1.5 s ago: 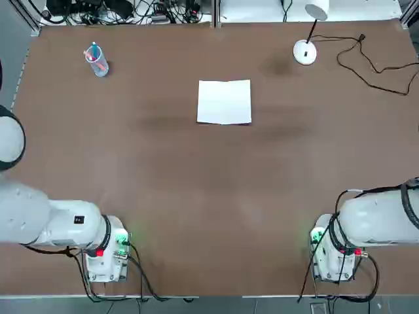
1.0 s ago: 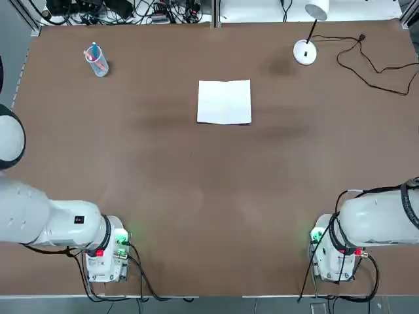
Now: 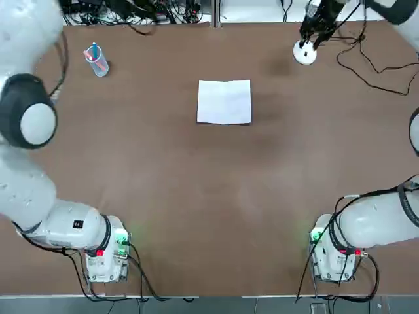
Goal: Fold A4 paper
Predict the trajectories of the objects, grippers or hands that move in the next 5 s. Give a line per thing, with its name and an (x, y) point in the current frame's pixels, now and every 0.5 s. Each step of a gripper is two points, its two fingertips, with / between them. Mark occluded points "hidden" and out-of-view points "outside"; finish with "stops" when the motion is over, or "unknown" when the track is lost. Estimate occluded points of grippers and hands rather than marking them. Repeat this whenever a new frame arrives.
white A4 paper sheet: (225, 102) (225, 102) (225, 102) (225, 102) (225, 102) (225, 102) (224, 101) (223, 100) (221, 99) (217, 99) (214, 97)
left gripper: (140, 22)/(160, 18) (163, 45)/(177, 41) (186, 69)/(195, 65) (201, 86)/(205, 83) (202, 93)/(205, 91) stops
right gripper: (301, 46)/(315, 49) (284, 65)/(294, 68) (268, 83)/(273, 88) (256, 95)/(258, 101) (251, 98)/(253, 105) (250, 98)/(252, 103) (247, 93)/(249, 97) (244, 89)/(246, 94) (240, 87)/(242, 92) (235, 85)/(236, 91) (230, 85)/(230, 90)

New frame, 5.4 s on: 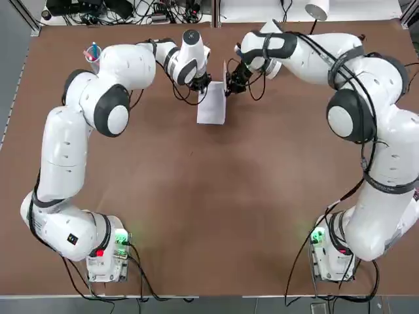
left gripper: (202, 94)/(204, 92) (202, 94)/(204, 92) (193, 89)/(199, 86) (185, 84)/(194, 81) (175, 75)/(189, 70) (169, 62)/(186, 54) (159, 54)/(176, 43) (134, 43)/(152, 32) (100, 30)/(119, 21) outside outside
right gripper: (227, 91)/(227, 96) (223, 99)/(223, 104) (222, 108)/(222, 112) (220, 113)/(220, 117) (220, 109)/(220, 113) (219, 104)/(219, 107) (220, 97)/(220, 101) (220, 91)/(220, 94) (221, 83)/(221, 87) (235, 70)/(238, 72) (259, 53)/(266, 53)

